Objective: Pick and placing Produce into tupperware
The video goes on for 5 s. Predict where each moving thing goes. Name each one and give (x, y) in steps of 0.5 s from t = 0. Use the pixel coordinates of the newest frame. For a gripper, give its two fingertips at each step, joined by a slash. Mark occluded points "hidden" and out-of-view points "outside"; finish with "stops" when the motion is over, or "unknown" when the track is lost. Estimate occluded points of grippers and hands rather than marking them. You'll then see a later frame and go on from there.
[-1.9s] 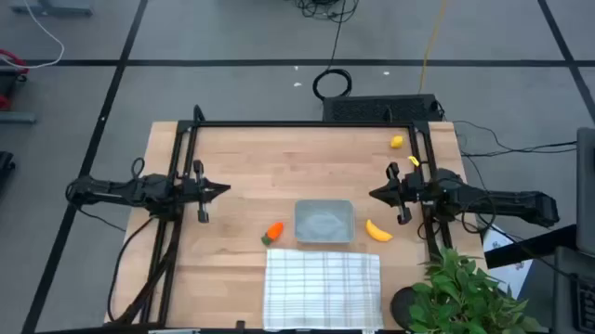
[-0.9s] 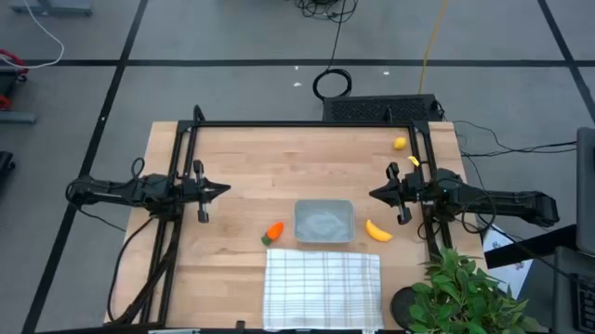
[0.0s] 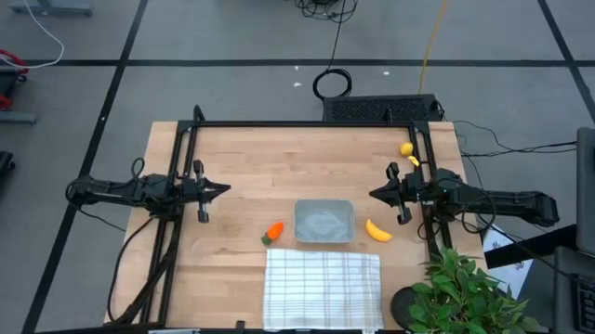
yellow toy lemon: (406, 148) (408, 150) (407, 151) (405, 153) (405, 156) (406, 160) (406, 164) stops
robot's left gripper: (231, 187)/(231, 188) (231, 188)/(231, 188) (231, 187)/(231, 189) (231, 188)/(231, 188) (231, 186)/(231, 188) (229, 184)/(229, 185) (234, 186)/(234, 186) (245, 191)/(245, 191) (251, 197)/(251, 197) (262, 218)/(262, 218) (270, 222)/(271, 225)

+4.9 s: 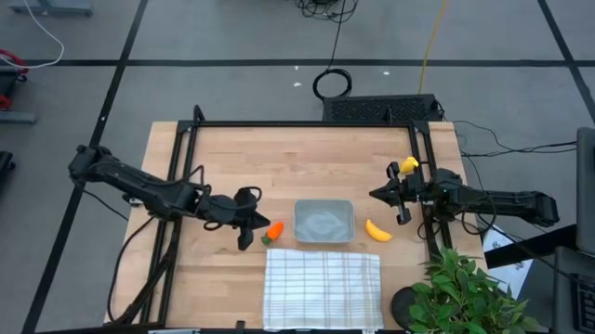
robot's left gripper: (271, 223)/(271, 224) (270, 222)/(274, 232) (261, 214)/(267, 226) (267, 214)/(274, 229) (271, 216)/(278, 231) (276, 221)/(283, 236) (272, 218)/(280, 232) (272, 218)/(281, 232) (272, 222)/(280, 236) stops

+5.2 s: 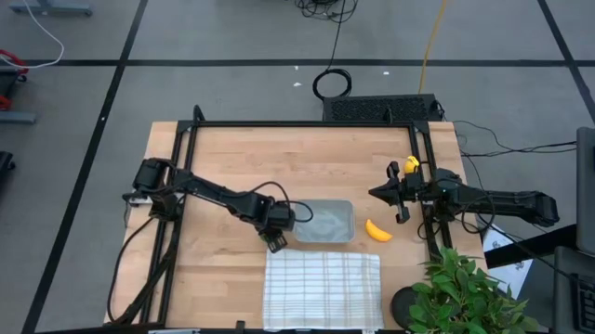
orange toy carrot: (273, 231) hidden hidden (260, 196) (279, 195) (301, 201) (320, 215) (327, 223) (325, 224) (323, 222) hidden
robot's left gripper: (274, 228)/(276, 234) (268, 219)/(272, 227) (262, 202)/(266, 209) (257, 195)/(261, 202) (276, 194)/(278, 201) (300, 196)/(301, 205) (320, 210)/(318, 219) (328, 217)/(327, 225) (325, 219)/(324, 227) stops

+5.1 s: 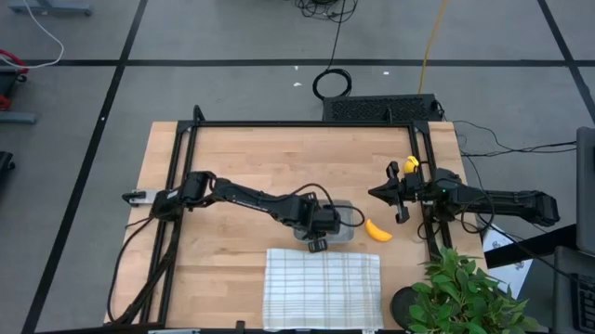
robot's left gripper: (321, 218)/(322, 226) (319, 220)/(321, 228) (320, 222)/(321, 232) (319, 221)/(321, 231) (319, 222)/(321, 232) (319, 222)/(321, 232) (319, 221)/(321, 234) (319, 220)/(320, 233) (316, 214)/(318, 229) (319, 209)/(318, 221) (319, 198)/(319, 198)

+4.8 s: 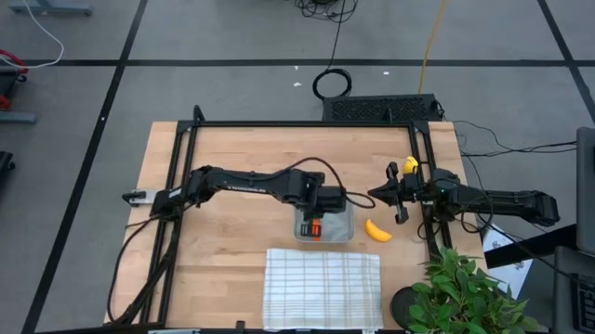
robot's left gripper: (319, 207)/(319, 208) (315, 175)/(315, 175) (306, 161)/(306, 161) (283, 143)/(283, 143) (249, 121)/(249, 121) (231, 125)/(231, 125) (237, 149)/(237, 149) (238, 168)/(238, 168) (240, 173)/(240, 174) stops
robot's right gripper: (368, 194)/(368, 194) (368, 194)/(368, 194) (367, 194)/(367, 194) (367, 195)/(367, 195) (367, 195)/(367, 195) (367, 195)/(367, 195) (367, 195)/(367, 195) (369, 192)/(369, 192) (369, 180)/(369, 180) (364, 177)/(364, 177) (364, 193)/(364, 192)

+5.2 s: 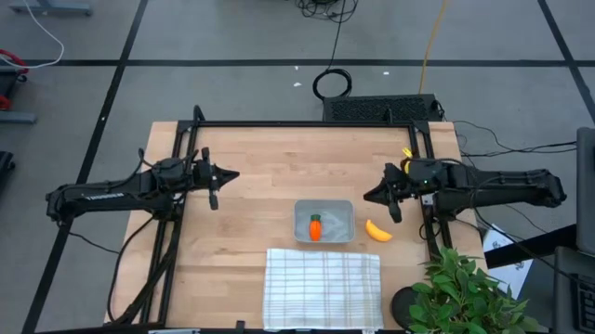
robot's right gripper: (364, 198)/(364, 196) (371, 211)/(372, 210) (376, 218)/(377, 217) (382, 216)/(383, 215) (374, 223)/(375, 219) (375, 227)/(378, 220) (373, 232)/(380, 217) (371, 236)/(379, 222) (371, 241)/(378, 227) (373, 241)/(380, 227) (373, 234)/(375, 228)

